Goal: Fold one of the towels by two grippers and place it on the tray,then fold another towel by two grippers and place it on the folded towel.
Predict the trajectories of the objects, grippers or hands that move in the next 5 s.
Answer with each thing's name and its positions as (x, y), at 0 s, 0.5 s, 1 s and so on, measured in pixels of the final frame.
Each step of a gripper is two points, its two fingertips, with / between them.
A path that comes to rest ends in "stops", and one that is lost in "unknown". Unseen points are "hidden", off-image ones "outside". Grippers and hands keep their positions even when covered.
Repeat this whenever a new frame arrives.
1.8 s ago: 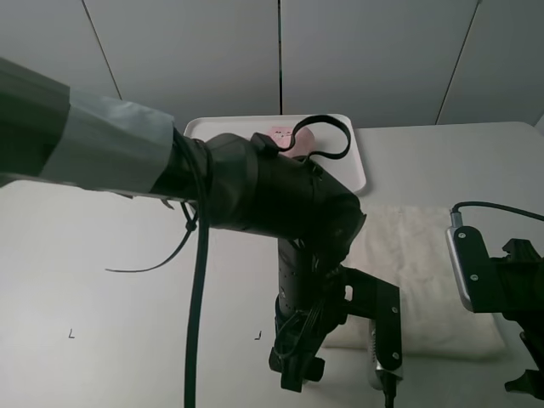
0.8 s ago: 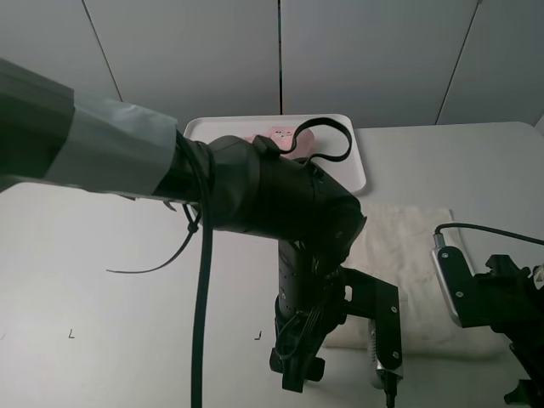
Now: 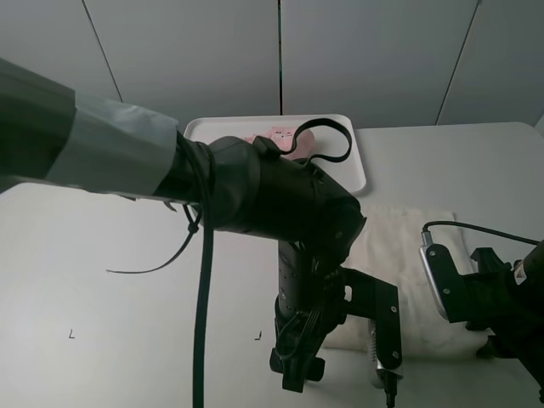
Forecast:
cream towel: (401, 280) (401, 279) (400, 278) (401, 272) (401, 267) (401, 249) (400, 239) (400, 228) (400, 226) (401, 232) (401, 232)
left gripper: (318, 372)/(321, 333) (323, 366)/(324, 337) (326, 354)/(326, 335) (327, 328)/(327, 316) (327, 303)/(327, 297) (327, 249)/(327, 243) (330, 218)/(329, 212) (332, 196)/(331, 190) (332, 198)/(334, 185) (328, 203)/(337, 182) (309, 206)/(332, 195)
right gripper: (467, 327)/(476, 354) (468, 325)/(473, 346) (470, 323)/(471, 338) (475, 317)/(475, 332) (480, 312)/(479, 326) (486, 286)/(480, 294) (484, 255)/(484, 262) (482, 224)/(485, 231) (464, 206)/(471, 218) (445, 202)/(464, 218) (457, 207)/(493, 212)

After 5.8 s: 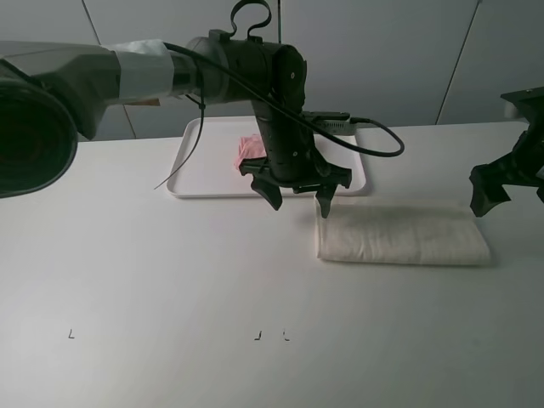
left gripper: (277, 210)/(325, 218) (271, 227)/(318, 235) (270, 222)/(317, 230) (280, 202)/(327, 210) (277, 210)/(322, 219) (274, 217)/(317, 228) stops
right gripper: (478, 216)/(542, 202) (472, 216)/(539, 204) (463, 217)/(525, 208) (468, 218)/(532, 212) (467, 218)/(531, 213) (466, 218)/(530, 215) (460, 228)/(520, 227) (455, 236)/(502, 237) (450, 243)/(483, 243) (451, 243)/(463, 236) (448, 240)/(460, 232)

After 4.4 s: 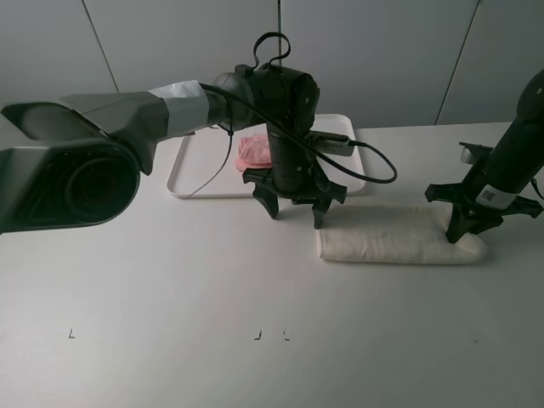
cream towel: (400, 232) (399, 232) (400, 229) (393, 225) (370, 222) (357, 223) (353, 231) (352, 228) stops
left gripper: (275, 218)/(317, 229) (275, 218)/(317, 229) (275, 218)/(317, 229) (275, 218)/(316, 229) (274, 217)/(315, 228) (270, 216)/(312, 227) (266, 207)/(308, 219) (270, 177)/(312, 188) (274, 147)/(316, 157) (265, 123)/(308, 132) (241, 106)/(283, 114)
right gripper: (451, 243)/(463, 236) (448, 242)/(460, 235) (451, 221)/(460, 216) (439, 211)/(446, 206) (392, 184)/(400, 182) (360, 194)/(366, 196) (349, 204)/(357, 211) (346, 189)/(365, 202) (343, 175)/(373, 194) (347, 173)/(383, 197) (360, 187)/(395, 213)

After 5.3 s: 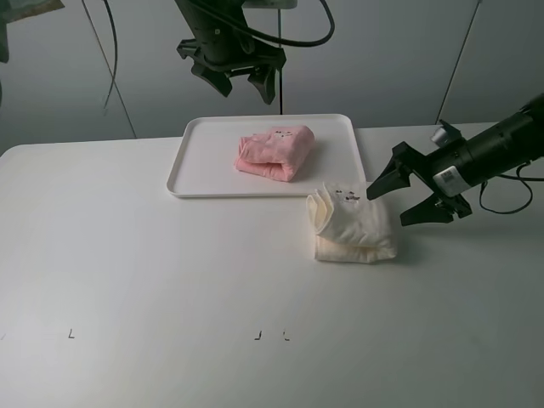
cream towel: (352, 224) (352, 224) (352, 223) (350, 220) (348, 217) (320, 137) (268, 65) (256, 97) (267, 128) (271, 132) (273, 132)
left gripper: (227, 96)/(269, 105) (216, 84)/(259, 93) (213, 85)/(256, 95) (205, 97)/(249, 107) (196, 108)/(241, 119) (167, 142)/(189, 150) (171, 148)/(184, 154) (175, 150)/(187, 156) (175, 151)/(188, 157) (157, 158)/(171, 163) (134, 167)/(149, 170)
right gripper: (368, 196)/(401, 222) (366, 198)/(388, 216) (366, 198)/(386, 214) (364, 198)/(378, 207) (363, 197)/(371, 200) (333, 113)/(339, 117) (282, 42)/(288, 46) (270, 76)/(276, 81) (278, 111)/(287, 118) (307, 106)/(332, 108) (342, 92)/(387, 87)

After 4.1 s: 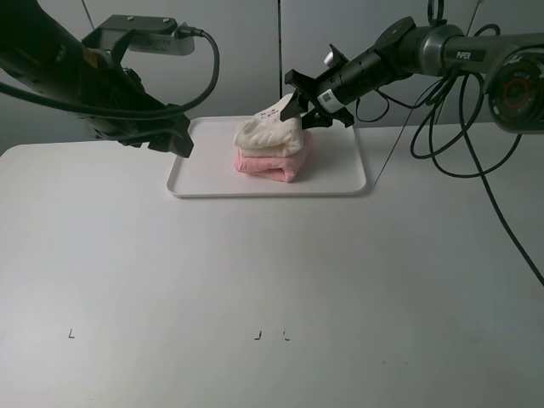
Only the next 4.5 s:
left gripper: (175, 151)/(188, 157) (152, 160)/(166, 165) (128, 169)/(143, 172) (65, 182)/(77, 183) outside outside outside outside outside outside
right gripper: (280, 116)/(291, 124) (315, 103)/(346, 103) (350, 89)/(401, 82) (430, 127)/(461, 121) outside outside outside outside outside outside

